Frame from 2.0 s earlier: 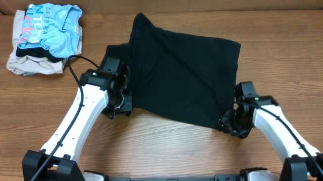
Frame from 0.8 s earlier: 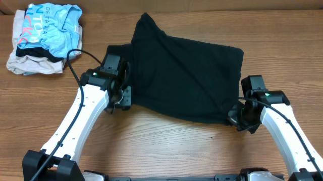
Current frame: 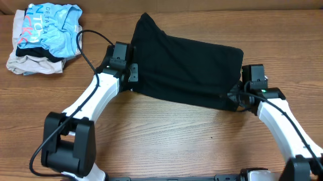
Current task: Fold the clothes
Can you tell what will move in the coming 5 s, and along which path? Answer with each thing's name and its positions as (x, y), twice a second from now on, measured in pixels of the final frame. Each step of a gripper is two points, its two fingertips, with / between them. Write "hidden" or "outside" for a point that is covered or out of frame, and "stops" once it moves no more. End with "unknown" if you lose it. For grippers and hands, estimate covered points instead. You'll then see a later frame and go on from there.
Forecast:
black t-shirt: (176, 68) (176, 68) (176, 68) (176, 68) (176, 68) (176, 68) (176, 76) (176, 79) stops
robot's left gripper: (126, 70)/(126, 70) (128, 62)/(128, 62) (114, 60)/(137, 60) (104, 61)/(128, 63) (117, 73)/(138, 78) (117, 83)/(138, 87) (114, 100)/(136, 103) (109, 109)/(133, 110) (117, 44)/(142, 46) (123, 13)/(145, 16) (132, 24)/(151, 26)
robot's right gripper: (237, 95)/(237, 95) (233, 94)/(233, 94) (223, 84)/(242, 98) (219, 84)/(240, 95) (211, 92)/(229, 98) (214, 100)/(227, 104) (227, 110)/(240, 115) (236, 113)/(248, 120) (242, 71)/(261, 79) (236, 66)/(256, 72) (236, 66)/(255, 72)

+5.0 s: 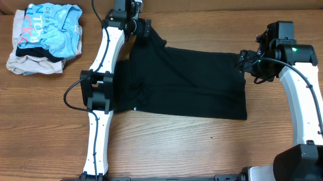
black t-shirt: (176, 79) (176, 79) (176, 79) (176, 78) (176, 79) (176, 80) (174, 83) (173, 86) (171, 89) (170, 90) (169, 91)
robot's left gripper: (132, 24)/(151, 26) (140, 30)/(149, 31) (144, 30)/(144, 30) (145, 27)/(146, 27) (144, 35)/(144, 35) (141, 38)/(141, 38) (135, 39)/(135, 39) (128, 54)/(128, 54) (132, 70)/(132, 70) (114, 91)/(129, 94) (107, 78)/(131, 82)
robot's right gripper: (236, 66)/(255, 72) (236, 64)/(255, 70) (236, 56)/(252, 61) (232, 47)/(246, 52) (232, 55)/(246, 59) (236, 54)/(241, 55) (238, 60)/(238, 60) (239, 67)/(239, 67) (237, 79)/(237, 79) (230, 94)/(245, 99) (232, 95)/(249, 102)

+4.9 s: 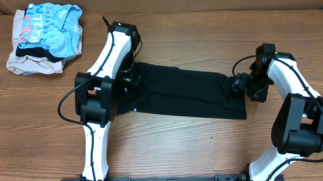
black t-shirt: (170, 91) (168, 91) (181, 91) (185, 92) (174, 91) (169, 90) stops
robot's left gripper: (108, 86)/(132, 90) (100, 41)/(128, 42) (96, 31)/(126, 32) (96, 26)/(126, 27) (96, 25)/(126, 26) (96, 24)/(126, 25) (99, 27)/(128, 28) (103, 28)/(131, 29) stops
robot's right gripper: (233, 92)/(251, 99) (227, 96)/(242, 103) (245, 98)/(246, 98) (252, 92)/(252, 93) (210, 86)/(211, 86) (182, 86)/(197, 88) (190, 84)/(204, 86) (192, 93)/(204, 93) (196, 100)/(197, 99) (179, 100)/(179, 100) (159, 113)/(174, 108)

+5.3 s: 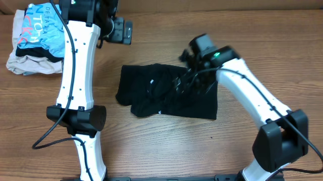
robot's left gripper: (99, 37)/(128, 39) (99, 59)/(124, 60) (109, 79)/(129, 80) (113, 87)/(129, 87) (120, 87)/(132, 86) (131, 90)/(131, 90) (119, 78)/(119, 78) (125, 81)/(140, 82) (127, 93)/(140, 93) (118, 91)/(137, 92) (121, 87)/(136, 88)
robot's right gripper: (172, 89)/(189, 88) (202, 73)/(223, 77) (208, 73)/(231, 77) (211, 74)/(235, 77) (211, 74)/(235, 78) (213, 74)/(231, 77) (214, 78)/(224, 79) (210, 76)/(226, 79) stops

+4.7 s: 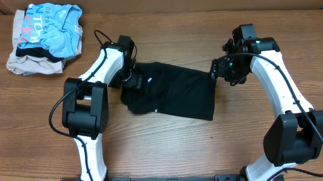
black t-shirt: (169, 90) (166, 90) (159, 89) (153, 87) (158, 86) (167, 90) (173, 92) (173, 92) (172, 92) stops
robot's left gripper: (119, 87)/(137, 88) (127, 89)/(132, 89) (121, 91)/(122, 91) (123, 74)/(123, 74) (132, 65)/(132, 65) (158, 75)/(159, 76) (171, 90)/(177, 94) (181, 80)/(201, 94) (161, 53)/(185, 63) (156, 88)/(172, 95) (152, 93)/(172, 102)
robot's right gripper: (210, 77)/(226, 80) (210, 76)/(226, 79) (209, 82)/(209, 82) (184, 91)/(184, 91) (181, 98)/(181, 98) (198, 78)/(198, 78) (260, 52)/(260, 52) (260, 56)/(261, 58) (229, 67)/(238, 73) (233, 67)/(245, 74) (233, 67)/(246, 74)

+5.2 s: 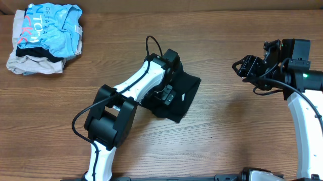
black t-shirt: (170, 93) (160, 77) (157, 76) (157, 76) (156, 74) (156, 74) (153, 52) (110, 20) (29, 18) (18, 15) (26, 24)
robot's left gripper: (145, 90)/(164, 101) (128, 62)/(146, 77) (158, 71)/(172, 89) (158, 82)/(171, 99) (159, 82)/(164, 88) (160, 83)/(161, 85) (151, 51)/(153, 52) (100, 12)/(102, 13) (20, 7)/(23, 6) (6, 1)/(9, 0) (34, 13)/(36, 13)

